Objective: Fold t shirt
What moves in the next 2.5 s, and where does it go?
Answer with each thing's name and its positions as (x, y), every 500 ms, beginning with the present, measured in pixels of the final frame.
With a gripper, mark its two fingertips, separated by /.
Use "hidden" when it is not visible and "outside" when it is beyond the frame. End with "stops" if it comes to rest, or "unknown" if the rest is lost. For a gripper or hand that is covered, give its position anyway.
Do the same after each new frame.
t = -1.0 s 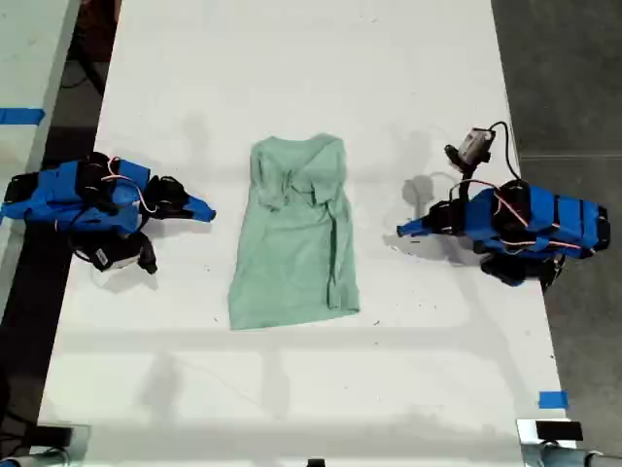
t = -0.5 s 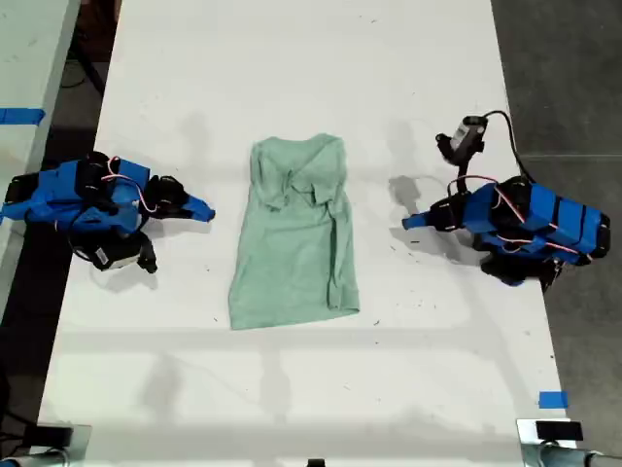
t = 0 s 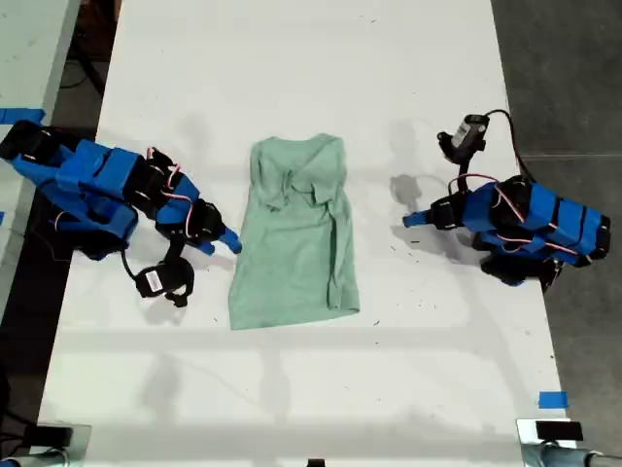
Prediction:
robot's left gripper: (226, 248)/(211, 249) (232, 292)/(217, 292) (252, 305)/(248, 304) (282, 289)/(281, 289) (314, 289)/(301, 285) (268, 252)/(253, 250)

